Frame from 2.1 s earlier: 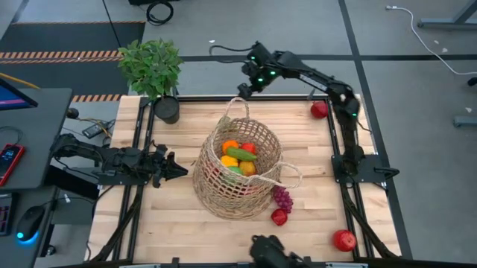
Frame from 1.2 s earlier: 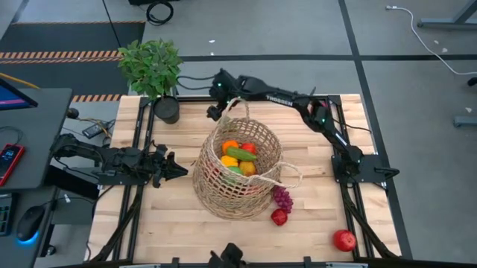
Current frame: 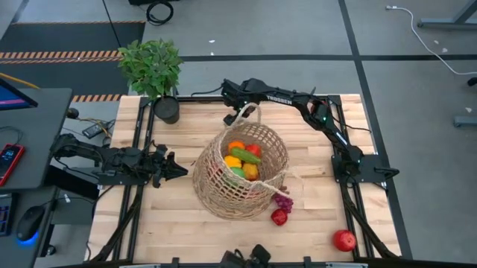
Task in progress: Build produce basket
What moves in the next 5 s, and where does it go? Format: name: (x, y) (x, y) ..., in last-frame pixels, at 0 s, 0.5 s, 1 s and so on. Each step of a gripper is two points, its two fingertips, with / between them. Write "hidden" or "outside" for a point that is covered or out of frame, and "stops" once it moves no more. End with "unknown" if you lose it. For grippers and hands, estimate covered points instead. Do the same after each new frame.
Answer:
green pear: (230, 122) (236, 117) (240, 116) (244, 115) (247, 114) (253, 113) (266, 95) (279, 78) (295, 68) (303, 84) (290, 117)
right gripper: (230, 128)/(243, 118) (234, 124)/(248, 113) (234, 123)/(248, 112) (237, 122)/(250, 111) (241, 120)/(253, 110) (245, 119)/(256, 109) (258, 100)/(270, 90) (268, 79)/(282, 72) (279, 57)/(290, 61) (289, 78)/(288, 73) (279, 127)/(270, 106)

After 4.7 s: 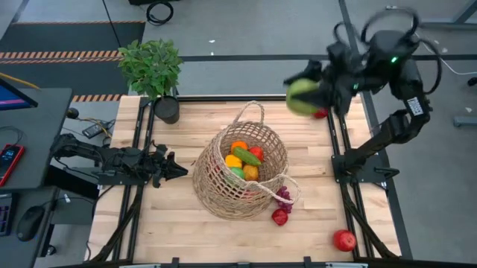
green pear: (303, 97) (282, 131) (252, 132) (241, 127) (242, 117) (244, 109) (246, 101) (255, 133) (256, 151) (256, 158) (256, 165)
right gripper: (291, 97)/(283, 83) (272, 147)/(262, 121) (241, 150)/(234, 126) (227, 138)/(225, 115) (226, 120)/(229, 101) (227, 104)/(234, 98) (229, 89)/(239, 94) (246, 130)/(257, 127) (248, 154)/(260, 145) (248, 162)/(261, 153) (248, 167)/(259, 159)

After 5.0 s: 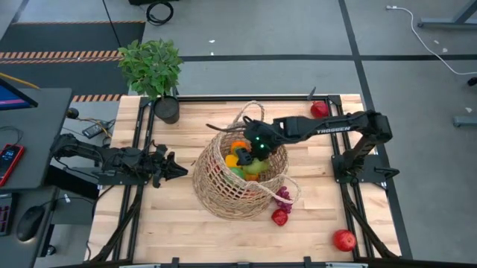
green pear: (256, 165) (267, 166) stops
red-yellow apple: (279, 217) (279, 217) (279, 217) (279, 217) (279, 217) (279, 217) (280, 217) (280, 217) (281, 219) (284, 230) (287, 241)
right gripper: (248, 167)/(259, 159) (238, 170)/(251, 152) (279, 170)/(286, 153) (303, 203)/(307, 185) (313, 220)/(312, 246) (295, 225)/(292, 249) (290, 219)/(286, 242) (286, 214)/(279, 234) (281, 211)/(275, 230) (279, 221)/(281, 242) (277, 231)/(287, 254)

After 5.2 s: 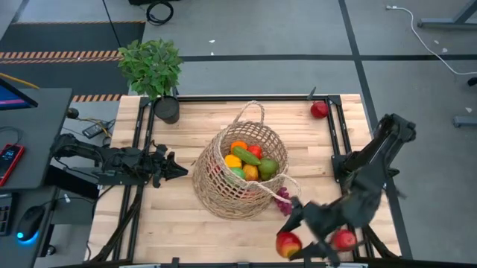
red-yellow apple: (288, 245) (303, 218) (293, 180) (282, 148) (261, 139) (251, 142) (245, 151) (241, 159) (224, 150) stops
right gripper: (277, 234)/(289, 259) (288, 208)/(305, 232) (287, 168)/(291, 194) (280, 136)/(275, 159) (258, 128)/(254, 149) (250, 133)/(246, 152) (245, 141)/(243, 158) (242, 147)/(243, 165) (271, 130)/(268, 142) (299, 105)/(289, 118) (311, 100)/(301, 111)

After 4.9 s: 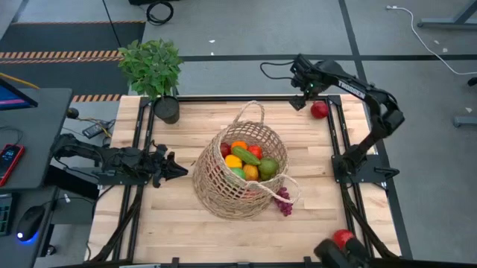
right gripper: (309, 100)/(300, 111) (320, 100)/(306, 111) (323, 103)/(309, 113) (324, 104)/(308, 114) (325, 106)/(309, 115) (323, 106)/(307, 116) (317, 109)/(301, 119) (326, 104)/(309, 115) (326, 103)/(308, 113) (332, 105)/(312, 115) (329, 108)/(311, 117)

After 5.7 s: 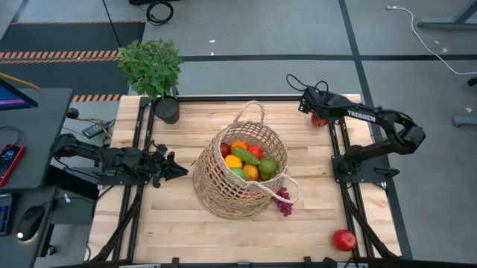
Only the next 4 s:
dark red pomegranate: (320, 118) (318, 117) (316, 117) (315, 116) (314, 115) (298, 114) (279, 92) (282, 99) (277, 113)
right gripper: (326, 112)/(311, 120) (323, 112)/(309, 120) (322, 112)/(308, 120) (321, 111)/(307, 120) (319, 110)/(306, 119) (300, 108)/(288, 117) (284, 89)/(276, 94) (289, 91)/(288, 102) (285, 100)/(285, 117)

